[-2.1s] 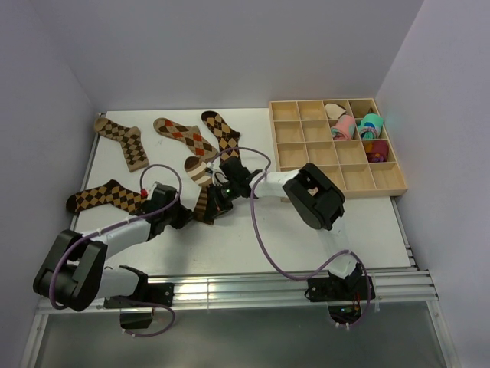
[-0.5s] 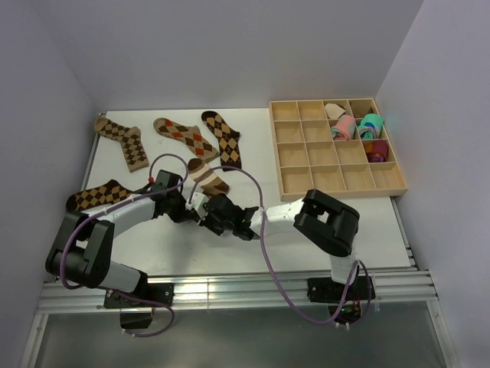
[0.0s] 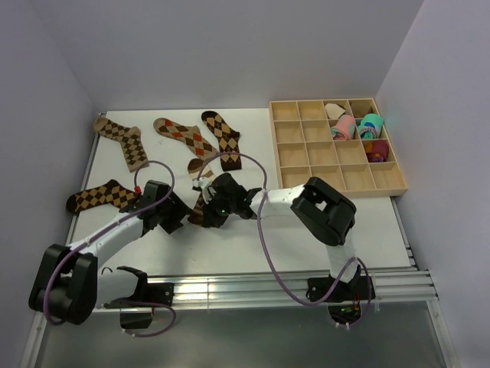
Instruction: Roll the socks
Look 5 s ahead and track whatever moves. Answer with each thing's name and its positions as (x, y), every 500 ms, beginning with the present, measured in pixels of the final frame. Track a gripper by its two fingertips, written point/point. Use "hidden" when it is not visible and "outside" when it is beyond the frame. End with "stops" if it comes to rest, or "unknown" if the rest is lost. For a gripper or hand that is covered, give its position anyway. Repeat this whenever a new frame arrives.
robot's left gripper: (182, 224)/(193, 212) (183, 225)/(192, 212) (188, 223)/(195, 214) (188, 218)/(192, 214) (189, 222)/(192, 219) (189, 221)/(194, 215) (189, 218)/(196, 211) (189, 220)/(196, 212) (191, 217)/(197, 211) (195, 214)/(195, 214) (197, 213)/(197, 213)
robot's right gripper: (204, 224)/(204, 224) (207, 223)/(207, 223) (208, 222)/(208, 222) (208, 222)/(208, 222) (208, 222)/(208, 222) (208, 222)/(208, 222) (208, 222)/(208, 222) (208, 222)/(208, 222) (208, 222)/(208, 222) (209, 221)/(210, 221) (214, 210)/(217, 208)

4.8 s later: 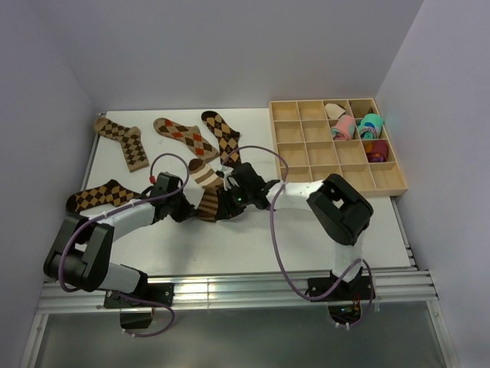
robot's left gripper: (196, 213)/(196, 213) (198, 213)/(198, 213) (198, 213)/(198, 213) (198, 213)/(198, 213) (188, 220)/(201, 209) (190, 220)/(200, 211) (198, 215)/(200, 213) (201, 210)/(201, 210) stops
robot's right gripper: (216, 218)/(219, 216) (207, 210)/(211, 207) (208, 216)/(210, 215) (211, 215)/(211, 215) (211, 214)/(211, 214) (212, 215)/(212, 215) (213, 215)/(213, 215) (215, 215)/(219, 214) (212, 219)/(218, 212) (207, 222)/(213, 212) (211, 218)/(211, 218)

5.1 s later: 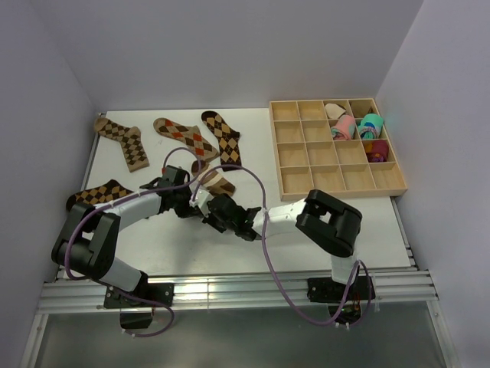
robot's left gripper: (200, 213)/(201, 212) (185, 219)/(198, 206) (191, 222)/(201, 210) (194, 219)/(203, 209) (200, 218)/(206, 212) (204, 214)/(205, 214) (203, 215)/(204, 215) (203, 214)/(204, 214) (203, 214)/(204, 213) (203, 214)/(203, 213) (193, 218)/(203, 209)
robot's right gripper: (210, 219)/(210, 219) (208, 221)/(208, 221) (209, 222)/(209, 222) (212, 223)/(212, 223) (211, 223)/(211, 223) (209, 219)/(214, 221) (223, 197)/(227, 197) (222, 195)/(226, 194) (209, 214)/(216, 210) (213, 221)/(214, 221) (216, 222)/(216, 222)

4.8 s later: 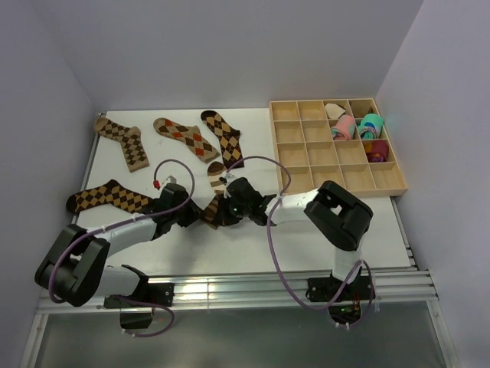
robot's left gripper: (199, 216)/(203, 212) (193, 219)/(204, 209) (196, 215)/(202, 210) (199, 218)/(206, 212) (204, 213)/(209, 209) (207, 209)/(209, 207) (206, 210)/(208, 209) (206, 211)/(208, 209) (205, 211)/(208, 209) (199, 213)/(206, 208) (190, 216)/(203, 205)
robot's right gripper: (214, 222)/(214, 222) (216, 221)/(216, 221) (216, 221)/(216, 221) (216, 221)/(216, 221) (216, 221)/(216, 221) (218, 219)/(229, 215) (210, 219)/(218, 211) (208, 224)/(215, 216) (211, 219)/(216, 214) (213, 214)/(213, 214) (218, 213)/(218, 213)

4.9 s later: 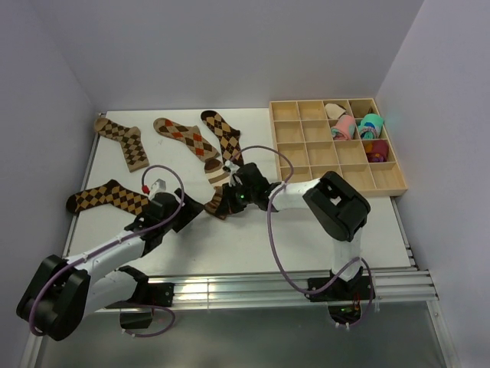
robot's left gripper: (190, 217)/(203, 206) (197, 214)/(209, 204) (205, 209)/(214, 201) (214, 205)/(214, 205) (214, 205)/(214, 205) (214, 205)/(214, 205) (199, 215)/(213, 206) (197, 217)/(210, 206) (202, 213)/(213, 204) (210, 209)/(211, 208) (210, 210)/(210, 210)
robot's right gripper: (217, 213)/(217, 213) (220, 213)/(220, 213) (220, 212)/(220, 212) (222, 208)/(225, 209) (218, 207)/(227, 201) (224, 213)/(226, 211) (224, 212)/(224, 212) (221, 218)/(221, 218) (221, 218)/(221, 218) (221, 218)/(221, 218) (218, 205)/(227, 200)

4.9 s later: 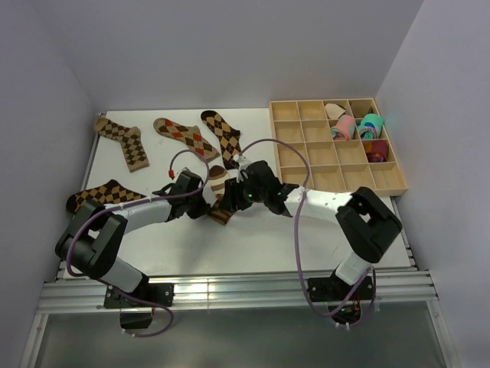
brown and cream striped sock: (222, 195) (222, 195) (222, 195) (222, 195) (221, 195) (221, 197) (221, 198) (222, 200) (220, 200) stops
robot's left gripper: (210, 210)/(210, 210) (210, 211)/(210, 211) (210, 211)/(210, 211) (210, 211)/(211, 211) (203, 215)/(211, 210) (204, 209)/(216, 201) (215, 203)/(219, 201) (215, 200)/(215, 200) (209, 204)/(213, 201) (191, 213)/(205, 200) (201, 233)/(212, 220)
robot's right gripper: (219, 207)/(227, 203) (211, 217)/(218, 209) (215, 223)/(220, 216) (215, 222)/(221, 216) (218, 219)/(218, 219) (218, 220)/(218, 220) (218, 223)/(218, 223) (219, 228)/(219, 228) stops

